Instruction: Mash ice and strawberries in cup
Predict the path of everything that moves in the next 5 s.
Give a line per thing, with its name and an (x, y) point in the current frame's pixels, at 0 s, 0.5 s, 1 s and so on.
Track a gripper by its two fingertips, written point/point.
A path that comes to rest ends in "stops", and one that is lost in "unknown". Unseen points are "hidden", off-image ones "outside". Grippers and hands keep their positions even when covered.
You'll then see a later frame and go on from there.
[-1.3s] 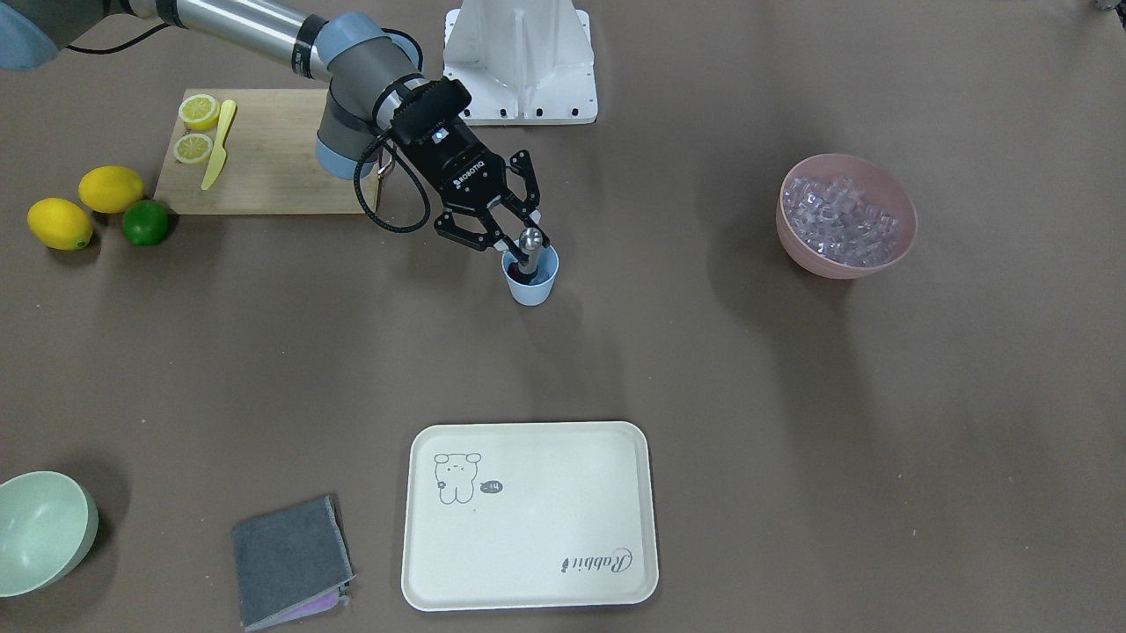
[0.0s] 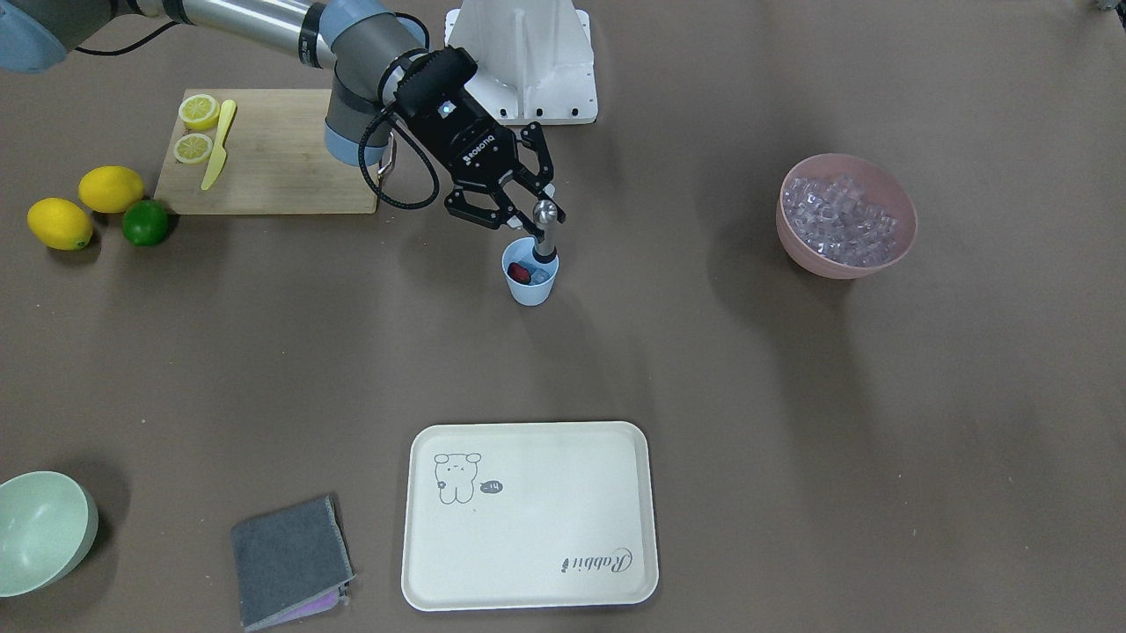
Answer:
steel muddler with black tip: (545, 236) (541, 246) (537, 257) (533, 265) (536, 262) (502, 275) (426, 307) (350, 339) (277, 358) (209, 352) (141, 346)
robot's right gripper: (566, 218)/(547, 235) (558, 224)/(539, 241) (554, 240)/(536, 256) (554, 251)/(536, 267) (556, 251)/(538, 266) (565, 229)/(546, 246) (553, 217)/(530, 235) (455, 327)/(430, 340) (270, 397)/(244, 409) (125, 397)/(98, 402) (86, 395)/(62, 396)

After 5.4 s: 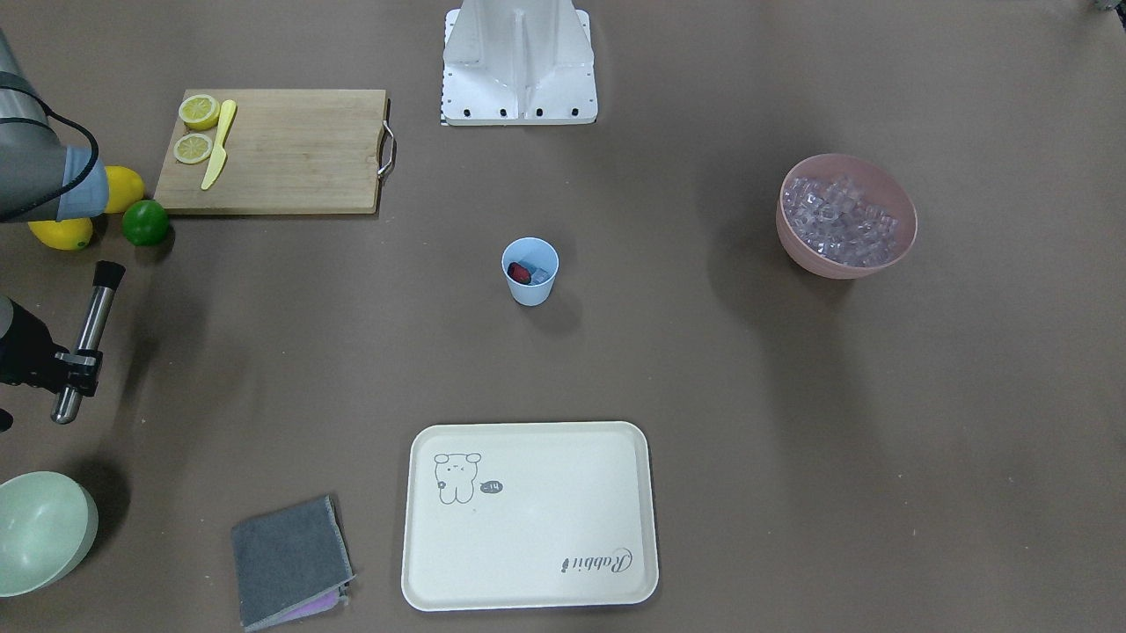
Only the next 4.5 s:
steel muddler with black tip: (88, 341) (100, 344) (112, 347) (123, 350) stops
robot's right gripper: (104, 392)/(81, 392) (123, 390)/(100, 390) (133, 393)/(110, 393) (147, 394)/(91, 395) (107, 398)/(29, 400) outside outside outside outside outside

